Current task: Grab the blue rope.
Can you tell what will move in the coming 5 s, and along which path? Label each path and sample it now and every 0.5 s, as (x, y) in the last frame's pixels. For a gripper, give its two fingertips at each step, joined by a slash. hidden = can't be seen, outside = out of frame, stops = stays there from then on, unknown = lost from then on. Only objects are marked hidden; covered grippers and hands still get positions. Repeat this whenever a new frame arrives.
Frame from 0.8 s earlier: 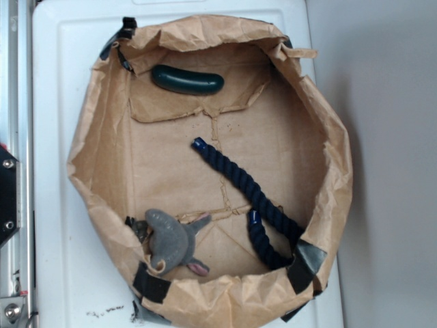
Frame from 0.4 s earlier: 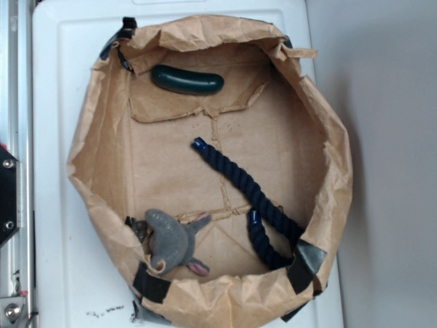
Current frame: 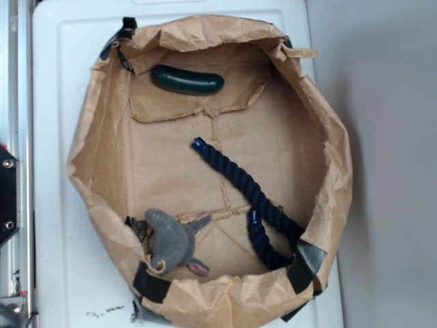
black robot gripper: outside (85, 133)/(85, 208) (167, 133)/(164, 208) (197, 131)/(190, 206) (220, 127)/(210, 199) (232, 119)/(219, 183) (244, 112)/(228, 167) (246, 130)/(226, 179) (231, 138)/(210, 183) (227, 132)/(207, 176) (236, 126)/(217, 170)

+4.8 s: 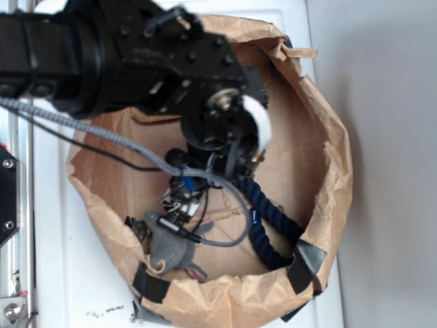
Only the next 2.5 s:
blue rope: (259, 206) (261, 205) (262, 204) (264, 204) (255, 200) (245, 196)
black robot gripper: (231, 123)/(212, 168) (245, 130)/(225, 173) (259, 137)/(238, 178) (267, 150)/(248, 182) (254, 160)/(242, 183) (243, 165)/(234, 183)

